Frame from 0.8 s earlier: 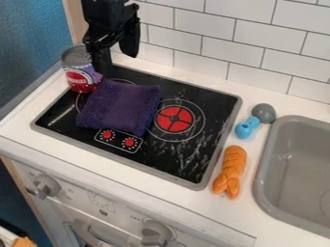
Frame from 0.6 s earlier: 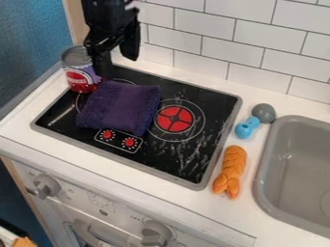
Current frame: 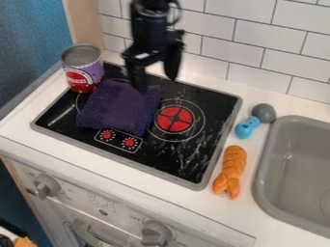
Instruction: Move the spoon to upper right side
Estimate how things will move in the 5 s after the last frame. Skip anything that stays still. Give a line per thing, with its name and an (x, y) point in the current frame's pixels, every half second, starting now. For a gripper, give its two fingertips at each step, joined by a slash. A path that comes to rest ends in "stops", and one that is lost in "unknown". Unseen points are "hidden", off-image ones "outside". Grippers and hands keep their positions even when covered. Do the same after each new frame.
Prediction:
grey spoon with blue handle: (255, 120) (255, 120) (255, 120) (247, 117) (246, 118) (252, 98) (215, 74) (175, 68) (165, 74) (160, 80) (159, 83)
black robot gripper: (141, 91)/(172, 79) (196, 113)/(235, 110) (217, 126)/(260, 129) (227, 130)/(253, 132) (230, 133)/(252, 135) (236, 115)/(259, 115) (211, 92)/(228, 86) (186, 87)/(197, 76) (179, 92)/(187, 81) (175, 97)/(182, 85) (171, 101)/(182, 85)

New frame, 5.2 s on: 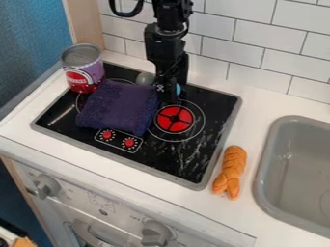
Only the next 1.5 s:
black robot gripper: (170, 103)/(182, 84) (169, 95)/(183, 77) (168, 77)/(183, 58) (168, 70)/(184, 51)

